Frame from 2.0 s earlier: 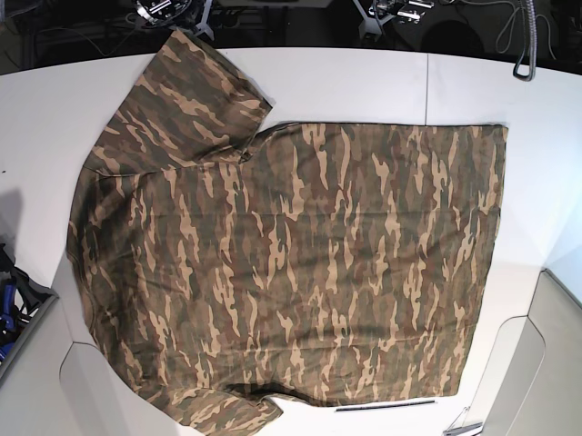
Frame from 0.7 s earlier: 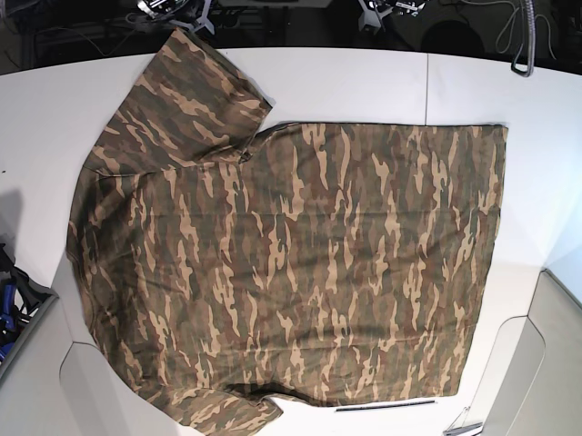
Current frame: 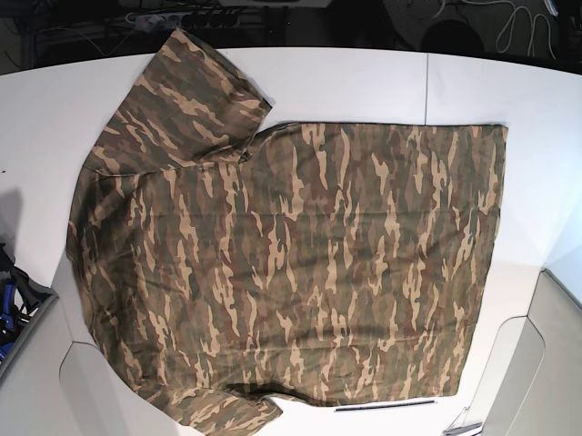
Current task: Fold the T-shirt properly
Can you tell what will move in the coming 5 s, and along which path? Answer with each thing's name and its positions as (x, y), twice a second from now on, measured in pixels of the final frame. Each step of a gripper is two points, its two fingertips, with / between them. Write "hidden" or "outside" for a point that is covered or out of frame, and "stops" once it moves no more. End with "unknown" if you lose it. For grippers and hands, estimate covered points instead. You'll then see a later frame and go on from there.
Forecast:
camouflage T-shirt: (277, 250) (277, 250) (277, 250) (277, 250) (277, 250) (277, 250) (277, 250) (277, 250) (277, 250) (277, 254) (280, 269)
robot's left gripper: outside outside (480, 12)/(470, 9) (502, 49)/(484, 44) (517, 90)/(494, 81) (530, 115)/(508, 108) (532, 145)/(508, 140) (504, 150)/(480, 145) (487, 143)/(465, 138) (475, 139)/(473, 139) (506, 171)/(504, 171)
robot's right gripper: outside outside outside (133, 72)/(109, 77) (128, 78)/(104, 76) (184, 79)/(162, 76) (189, 79)/(167, 76) (189, 79)/(168, 76) (191, 78)/(170, 75) (194, 76)/(194, 76) (166, 127)/(165, 127)

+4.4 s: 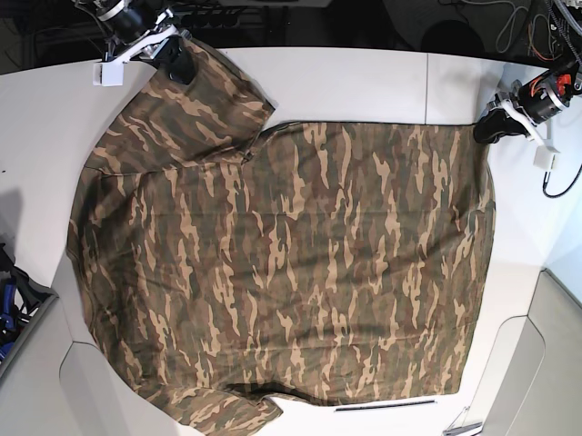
camouflage T-shirt: (276, 251) (279, 266) (282, 281) (285, 294) (285, 302) (285, 309) stops
robot's left gripper: (475, 137)/(473, 136) (500, 165)/(499, 165) (514, 207)/(512, 207) (496, 229)/(494, 228) (494, 262)/(492, 262) (494, 277)/(492, 277) (477, 279)/(475, 279) (485, 279)/(466, 277) (520, 274)/(505, 279) (511, 237)/(497, 242) (508, 234)/(489, 239)
robot's right gripper: (190, 75)/(190, 75) (177, 112)/(177, 112) (156, 177)/(155, 177) (152, 242)/(151, 242) (147, 291)/(146, 291) (162, 329)/(162, 329) (163, 322)/(163, 322) (176, 325)/(149, 323) (103, 305)/(79, 296) (81, 204)/(62, 193) (97, 204)/(77, 194)

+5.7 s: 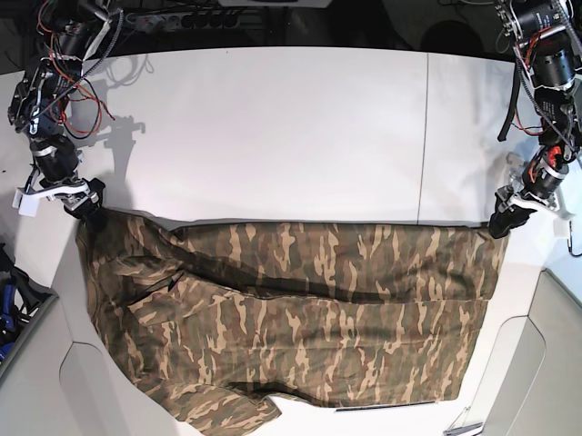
camouflage T-shirt: (284, 312) (284, 312) (285, 312) (286, 312) (282, 297) (280, 268) (278, 236) (274, 213) (273, 195) (273, 190) (273, 190)
robot's left gripper: (507, 229)/(489, 236) (496, 235)/(478, 243) (487, 242)/(483, 244) (488, 248)/(486, 249) (490, 242)/(488, 243) (507, 189)/(505, 189) (511, 158)/(509, 158) (505, 128)/(503, 127) (500, 102)/(498, 101) (499, 98)/(497, 97) (505, 100)/(491, 95)
robot's right gripper: (105, 224)/(88, 211) (108, 238)/(93, 224) (109, 232)/(108, 232) (119, 227)/(118, 227) (112, 204)/(110, 203) (90, 172)/(89, 171) (70, 139)/(69, 139) (65, 107)/(64, 106) (61, 93)/(60, 92) (61, 86)/(59, 86) (63, 91)/(51, 84)

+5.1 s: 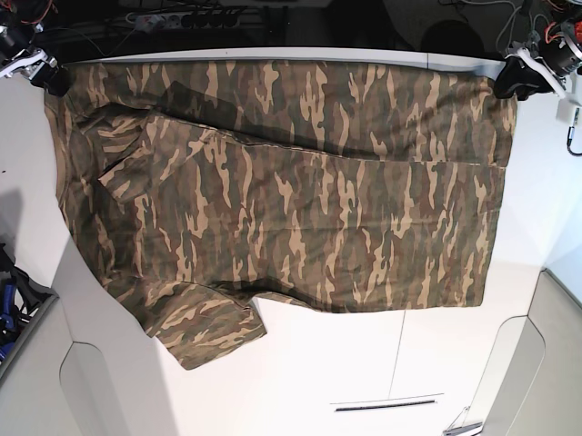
robot's left gripper: (508, 101)/(495, 97) (564, 123)/(546, 122) outside/(569, 191) (543, 237)/(521, 232) (522, 277)/(503, 279) (520, 270)/(501, 275) (494, 265)/(475, 270) (490, 265)/(471, 271) (495, 266)/(476, 272) (507, 280)/(488, 287) (492, 271)/(473, 278)
robot's right gripper: (61, 91)/(48, 85) (19, 127)/(7, 119) outside (45, 253)/(26, 249) (58, 276)/(43, 267) (66, 261)/(51, 252) (73, 260)/(58, 250) (96, 266)/(81, 256) (129, 268)/(113, 262) stops

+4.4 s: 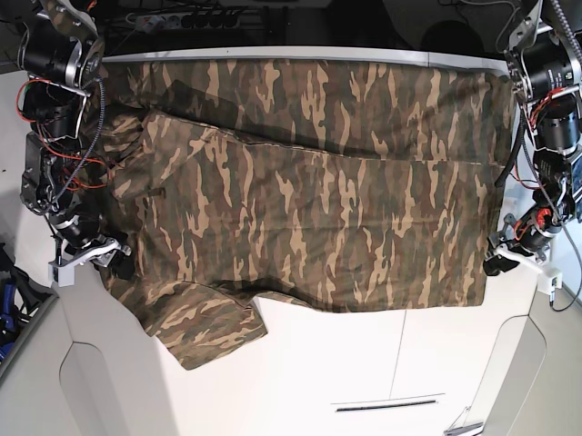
camouflage T-shirt: (273, 190) (273, 190) (273, 190) (274, 190) (275, 189) (276, 180) (270, 163) (269, 153) stops
robot's left gripper: (503, 271)/(484, 279) (502, 272)/(482, 280) (475, 272)/(457, 278) (464, 272)/(463, 273) (476, 276)/(475, 276) (496, 281)/(495, 281) (493, 242)/(491, 241) (488, 201)/(486, 201) stops
robot's right gripper: (134, 268)/(117, 262) (134, 268)/(117, 262) (134, 268)/(117, 262) (127, 262)/(126, 262) (126, 260)/(124, 260) (97, 279)/(96, 279) (94, 238)/(93, 237) (96, 187)/(95, 187) (101, 189)/(80, 189) (61, 222)/(43, 216) (70, 275)/(50, 268)

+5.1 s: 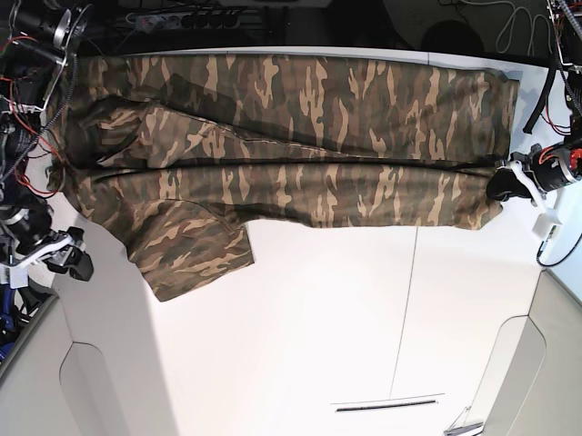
camouflage T-shirt: (268, 149) (269, 149) (270, 149) (271, 148) (273, 145) (273, 136) (274, 127) (271, 122) stops
robot's left gripper: (488, 198)/(486, 198) (488, 198)/(486, 198) (487, 199)/(485, 199) (483, 201)/(482, 201) (477, 192)/(476, 191) (490, 183)/(488, 182) (488, 158)/(486, 157) (487, 139)/(485, 138) (493, 149)/(480, 140) (519, 166)/(506, 160) (515, 154)/(495, 147)
robot's right gripper: (87, 278)/(66, 272) (152, 277)/(131, 272) (166, 275)/(157, 273) (158, 298)/(157, 298) (125, 248)/(124, 249) (90, 221)/(89, 221) (70, 157)/(69, 157) (67, 135)/(66, 135) (74, 131)/(53, 130) (32, 161)/(12, 159) (42, 172)/(42, 172)

